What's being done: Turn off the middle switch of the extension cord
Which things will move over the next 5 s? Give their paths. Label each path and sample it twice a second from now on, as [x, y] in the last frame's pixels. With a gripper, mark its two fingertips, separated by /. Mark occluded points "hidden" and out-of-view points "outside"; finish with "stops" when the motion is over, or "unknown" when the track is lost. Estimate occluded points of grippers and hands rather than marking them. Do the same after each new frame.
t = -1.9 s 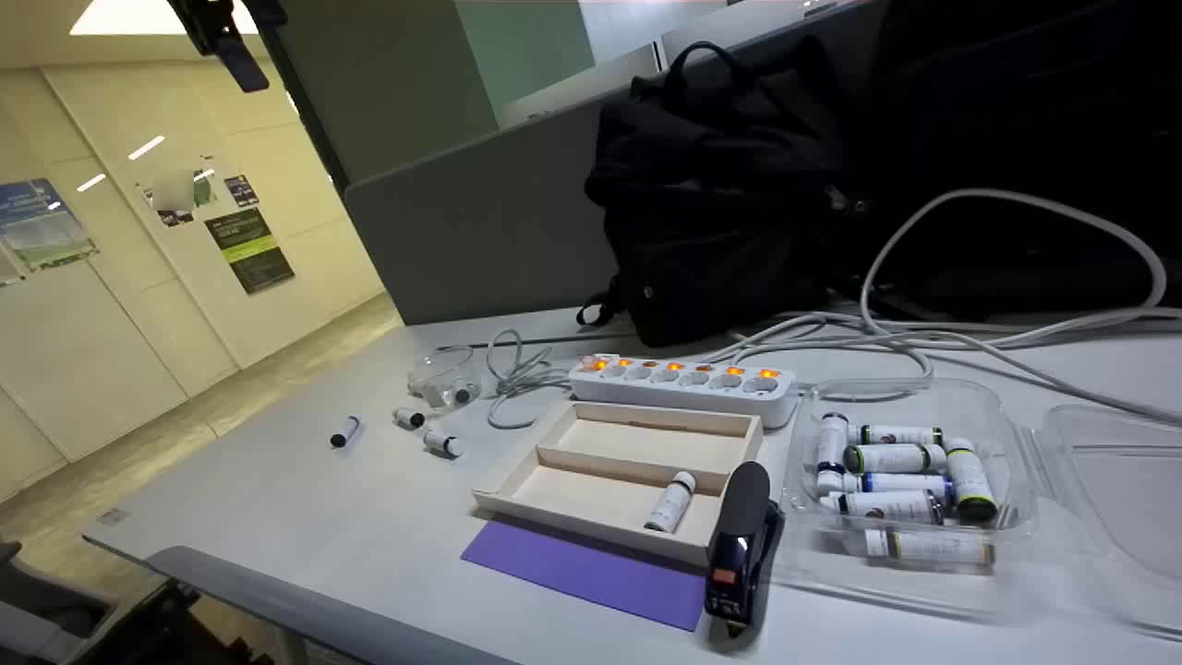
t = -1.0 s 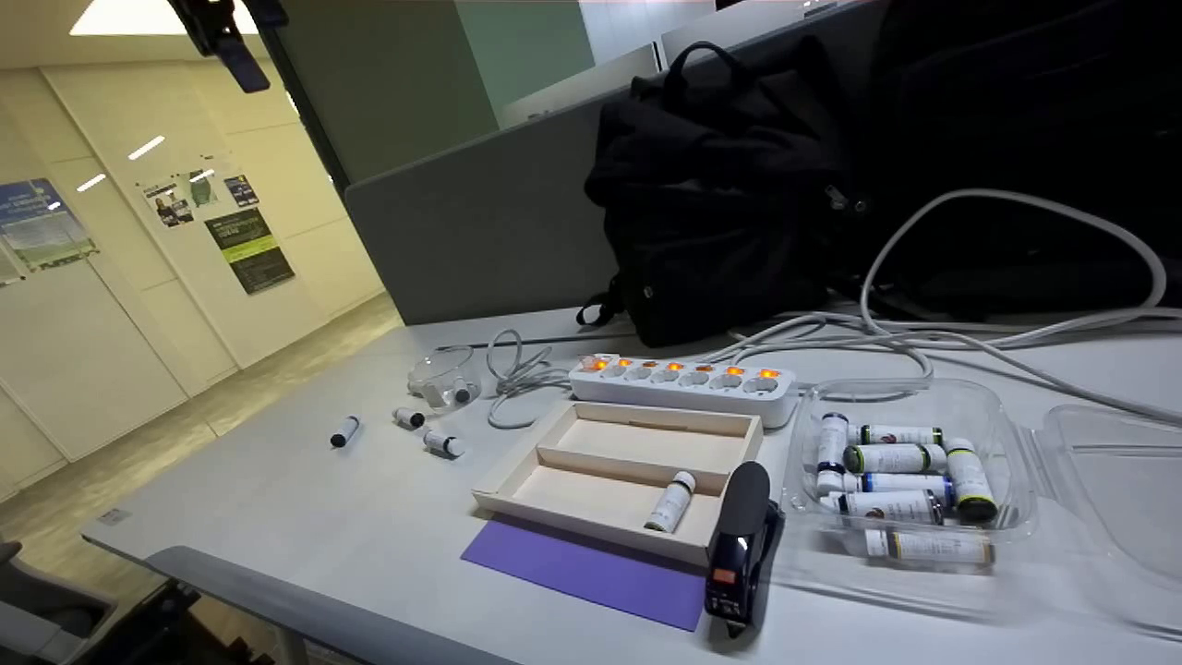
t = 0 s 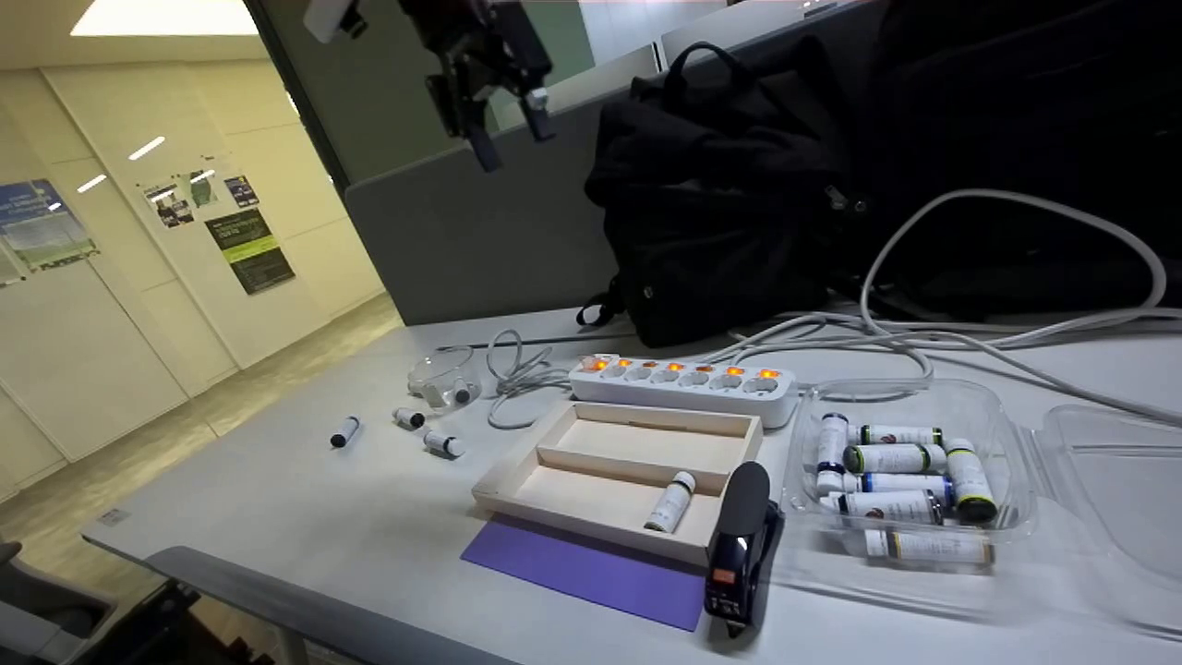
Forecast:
gripper: [545, 136]/[495, 166] [607, 155]/[555, 185] [629, 143]/[574, 172] [701, 137]/[664, 150] [664, 218]/[662, 218] [647, 234]/[646, 234] [661, 261]/[660, 261] [677, 321]/[677, 321] [671, 351]/[670, 351] [669, 366]/[668, 366] [667, 367]/[666, 367]

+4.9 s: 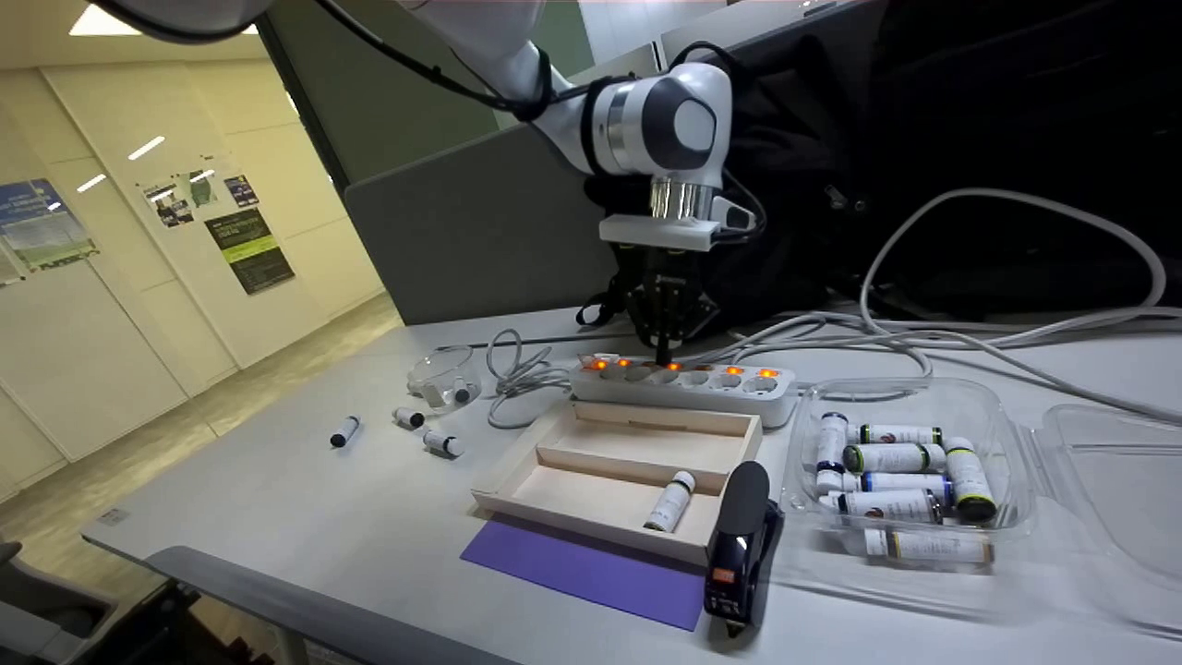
gripper: [666, 367]/[666, 367] [668, 365]/[668, 365] [663, 371]/[663, 371] [661, 372]/[660, 372] [672, 349]/[671, 348] [678, 356]/[677, 356] [687, 353]/[686, 353] [675, 351]/[674, 351] [668, 367]/[668, 367] stops

